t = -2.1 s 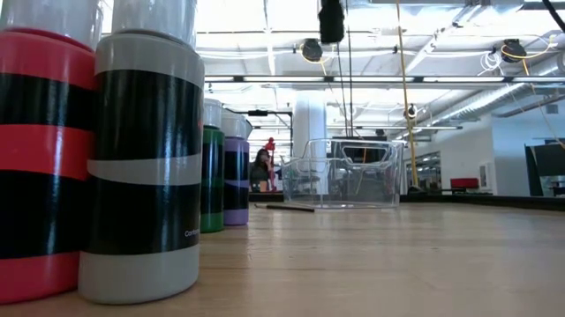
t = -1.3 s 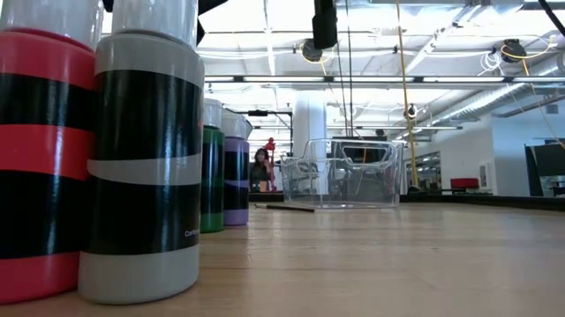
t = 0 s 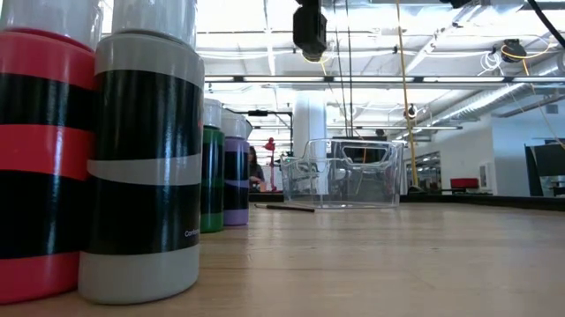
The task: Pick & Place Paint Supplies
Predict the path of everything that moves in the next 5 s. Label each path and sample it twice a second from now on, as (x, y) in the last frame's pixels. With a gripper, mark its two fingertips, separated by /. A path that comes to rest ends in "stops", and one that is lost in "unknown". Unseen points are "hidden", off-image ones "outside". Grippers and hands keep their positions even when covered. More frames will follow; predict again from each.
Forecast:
robot's left gripper: outside (126, 1)/(126, 0) (60, 91)/(59, 91) outside (31, 216)/outside (27, 250)/outside (10, 263)/(6, 264) (26, 198)/(25, 198) (68, 135)/(68, 135) (140, 32)/(140, 32) (163, 88)/(163, 88)
robot's right gripper: outside outside (365, 23)/(365, 23) (370, 44)/(369, 45) (372, 43)/(367, 53) (373, 45)/(367, 57) stops

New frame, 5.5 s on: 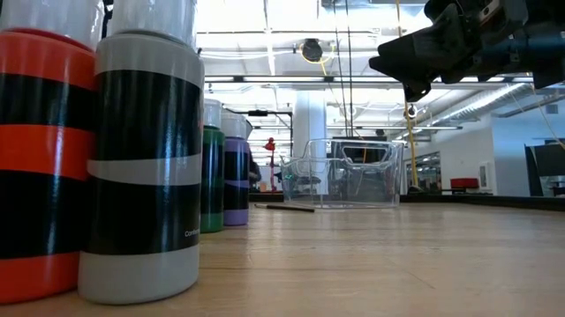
robot's left gripper: (189, 103)/(189, 103) (187, 121)/(187, 121) (187, 126)/(188, 125) (185, 134)/(186, 134) (180, 85)/(180, 81) outside (140, 49)/(140, 49) (141, 87)/(141, 87) (142, 75)/(142, 75) (144, 84)/(144, 85) (144, 88)/(144, 88)
robot's right gripper: (375, 47)/(368, 58) (375, 47)/(368, 58) (375, 47)/(368, 59) (375, 47)/(368, 59) (375, 47)/(368, 59) (374, 49)/(368, 60) (364, 53)/(360, 61) (365, 60)/(361, 66) (331, 100)/(331, 100) (274, 139)/(274, 139) (272, 149)/(272, 148)

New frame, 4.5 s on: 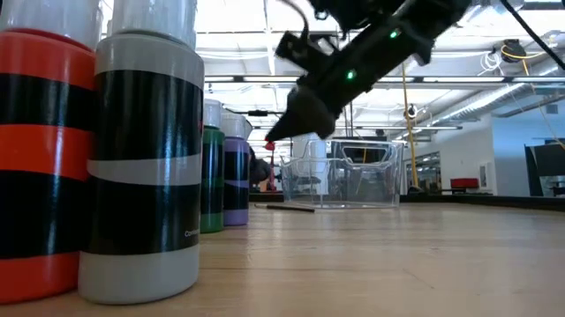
robot's right gripper: (274, 139)/(274, 139) (272, 149)/(272, 148) (277, 156)/(279, 153) (300, 168)/(303, 163) (287, 179)/(291, 174) (285, 190)/(292, 186) (288, 194)/(295, 189) (267, 165)/(271, 160) (274, 190)/(278, 188) (280, 212)/(283, 208) (289, 197)/(284, 187)

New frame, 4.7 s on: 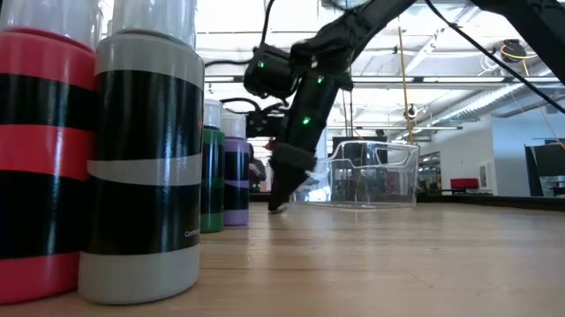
black paintbrush: (279, 210) (283, 210) (284, 210) (284, 210) (284, 210) (275, 213) (290, 216) (305, 218) (302, 216) (321, 216) (365, 220)
robot's left gripper: (144, 89)/(144, 89) (144, 89)/(144, 90) (144, 90)/(144, 90) (144, 90)/(144, 90) (144, 90)/(144, 90) (144, 90)/(144, 90) (144, 88)/(144, 88) (140, 74)/(140, 74) stops
robot's right gripper: (280, 205)/(281, 199) (286, 192)/(280, 181) (295, 199)/(279, 189) (302, 204)/(290, 200) (299, 212)/(295, 211) (333, 253)/(333, 253) (377, 265)/(376, 265) (368, 257)/(368, 257) (360, 250)/(360, 250) (381, 258)/(381, 258) (447, 265)/(447, 265)

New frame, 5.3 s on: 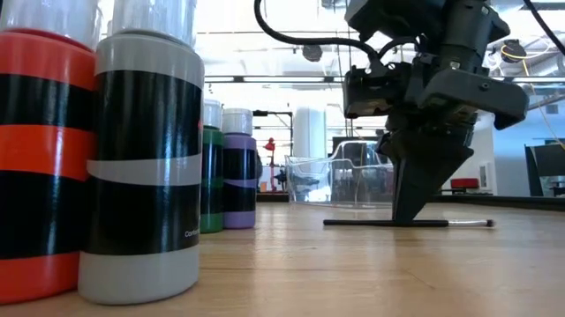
black paintbrush: (408, 223) (444, 223) (441, 222) stops
robot's right gripper: (467, 264)/(467, 264) (450, 223)/(445, 221) (452, 217)/(436, 215) (498, 190)/(477, 190) (519, 225)/(496, 216) (553, 261)/(543, 256) (531, 251)/(530, 250) (486, 210)/(486, 210) (501, 214)/(499, 214) (521, 214)/(505, 213) (553, 241)/(541, 238)

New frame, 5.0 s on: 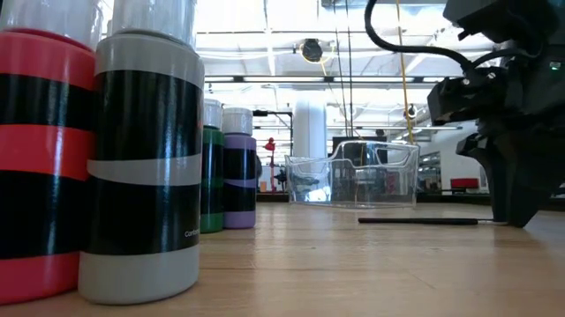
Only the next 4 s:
black paintbrush: (439, 221) (439, 221) (442, 222) (444, 222) (443, 221) (425, 199) hidden (296, 17) (294, 8)
robot's left gripper: (139, 73)/(139, 73) (139, 73)/(139, 73) (139, 73)/(139, 73) (139, 73)/(139, 73) (139, 73)/(139, 73) (139, 74)/(139, 74) (139, 75)/(139, 75) (138, 58)/(137, 58) (134, 33)/(134, 33)
robot's right gripper: (553, 241)/(541, 238) outside outside outside outside (490, 203)/(490, 203) (423, 114)/(423, 114) (335, 41)/(335, 41) (308, 63)/(308, 63)

